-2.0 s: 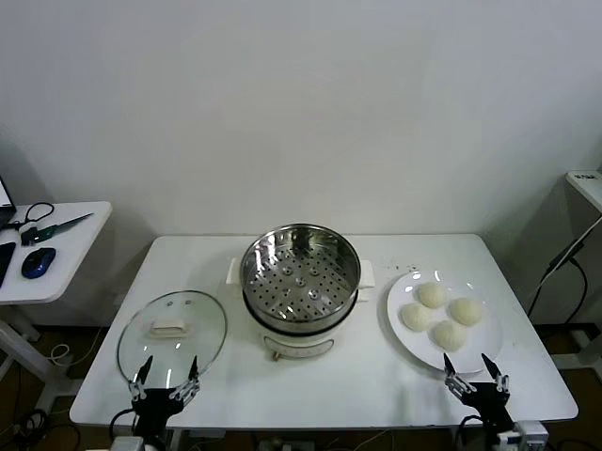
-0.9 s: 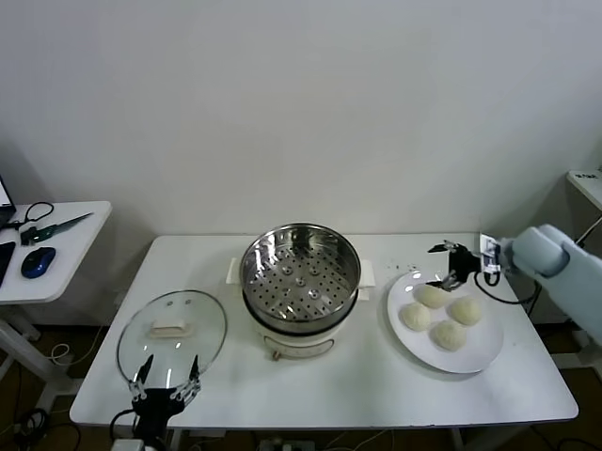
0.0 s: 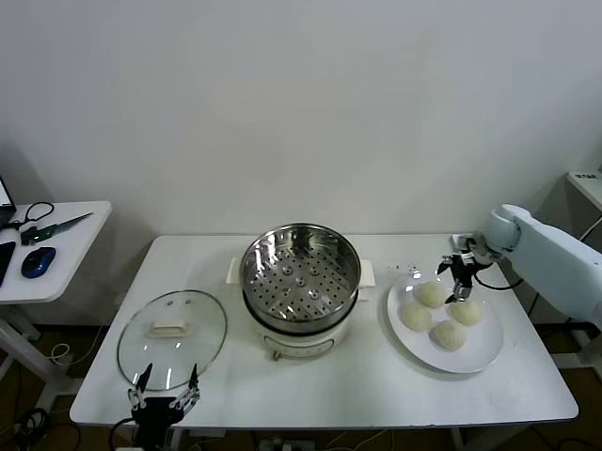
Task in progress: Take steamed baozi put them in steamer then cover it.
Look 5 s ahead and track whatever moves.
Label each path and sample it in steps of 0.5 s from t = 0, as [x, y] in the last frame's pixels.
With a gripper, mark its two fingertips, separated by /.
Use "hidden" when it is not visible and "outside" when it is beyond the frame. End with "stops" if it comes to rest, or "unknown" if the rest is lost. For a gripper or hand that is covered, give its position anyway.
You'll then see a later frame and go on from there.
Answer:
white baozi: [432, 294] [431, 294] [430, 293] [406, 254] [374, 224] [320, 232] [304, 250] [299, 253] stops
robot's right gripper: [434, 277]/[441, 306] [428, 279]/[434, 306] [426, 281]/[431, 303] [413, 255]/[421, 277] [350, 206]/[372, 224] [300, 231]/[328, 238] [289, 253]/[315, 257] [284, 254]/[312, 258] [294, 235]/[328, 243] [398, 230]/[425, 257] [426, 279]/[438, 312]

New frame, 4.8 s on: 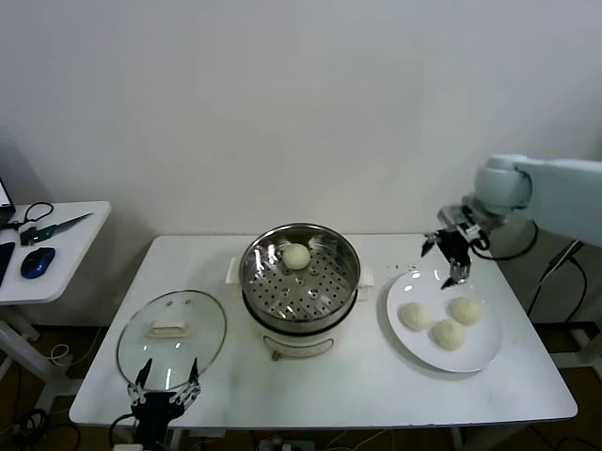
white baozi: [416, 316] [416, 316] [416, 316] [414, 297] [381, 252] [318, 242] [279, 263] [269, 273] stops
robot's right gripper: [424, 266]/[440, 299] [425, 290]/[432, 322] [416, 302]/[419, 332] [413, 296]/[417, 323] [385, 224]/[390, 252] [305, 232]/[311, 261] [273, 254]/[277, 282] [268, 261]/[271, 290] [291, 248]/[298, 280] [400, 261]/[410, 295] [439, 300]/[449, 333]

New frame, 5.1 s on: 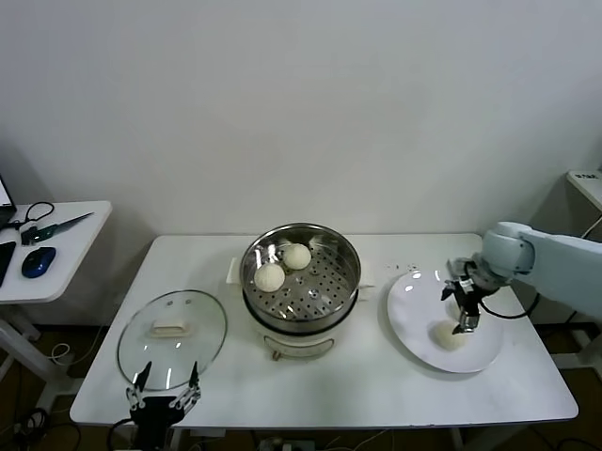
white baozi: [450, 335] [450, 335] [448, 335] [400, 291] [353, 247] [328, 273] [303, 299] [298, 304] stops
robot's right gripper: [442, 303]/[451, 337] [443, 317]/[452, 350] [443, 322]/[451, 350] [419, 259]/[433, 286] [335, 243]/[365, 262] [290, 284]/[323, 291] [282, 305]/[314, 309] [283, 294]/[320, 301] [363, 239]/[392, 264] [458, 263]/[472, 296] [475, 290]/[484, 322]

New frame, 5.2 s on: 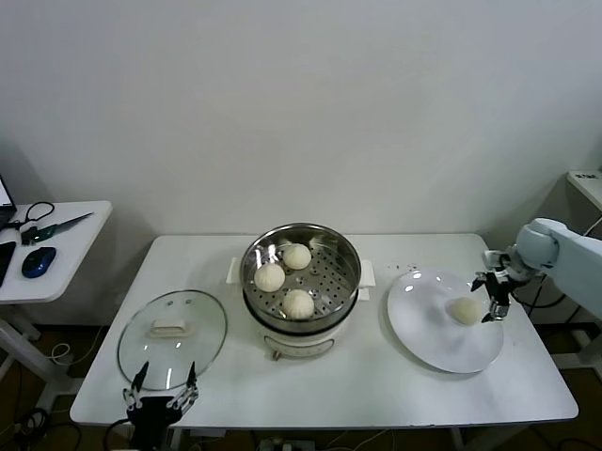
white baozi: [466, 311] [465, 310] [455, 287] [442, 255] [376, 228] [334, 254] [327, 272] [327, 277] stops
robot's left gripper: [148, 365]/[193, 364] [149, 365]/[194, 364] [148, 365]/[193, 364] [149, 361]/[195, 361] [152, 358]/[197, 358] [145, 359]/[191, 359] [140, 360]/[187, 357] [136, 362]/[183, 358] [135, 357]/[182, 353] [133, 346]/[180, 344] [127, 330]/[174, 332]
robot's right gripper: [470, 292]/[480, 323] [462, 295]/[471, 325] [462, 297]/[469, 323] [445, 254]/[451, 279] [370, 212]/[376, 241] [331, 245]/[337, 273] [326, 262]/[332, 289] [325, 260]/[331, 291] [326, 223]/[327, 256] [368, 167]/[348, 194] [459, 189]/[426, 203]

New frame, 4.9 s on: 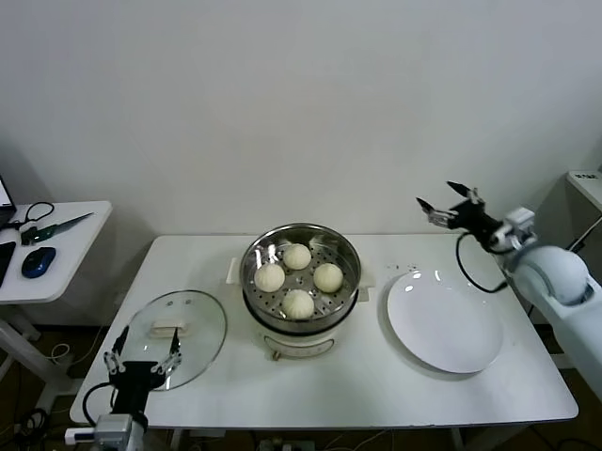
glass lid with white handle: [172, 339] [172, 339] [172, 339] [172, 339] [172, 339] [170, 332] [164, 315] [157, 298] [199, 268] [265, 261] [303, 265]
robot's left gripper: [128, 333]/[176, 334] [96, 315]/[145, 322] [125, 322]/[148, 337] [151, 328]/[161, 346] [156, 312]/[163, 331] [159, 312]/[163, 325] [160, 318]/[161, 320] [143, 293]/[144, 294] [170, 240]/[171, 242] [246, 232]/[247, 235] [298, 234]/[299, 237]
robot's right gripper: [446, 182]/[415, 198] [503, 270]/[467, 277] [495, 318]/[457, 322] [491, 336]/[453, 338] [493, 344]/[454, 346] [490, 347]/[450, 349] [485, 348]/[445, 351] [484, 344]/[444, 348] [475, 341]/[436, 346] [470, 339]/[432, 344] [467, 338]/[429, 342]

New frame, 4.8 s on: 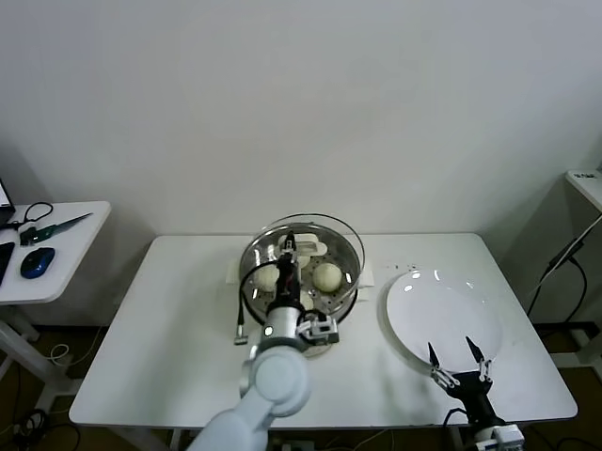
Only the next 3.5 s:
robot's left gripper: [282, 234]/[283, 237] [305, 237]/[305, 239] [295, 242]/[295, 244] [290, 243]/[290, 245] [291, 241]/[292, 249] [284, 236]/[295, 261] [219, 238]/[255, 260] [164, 291]/[204, 297]

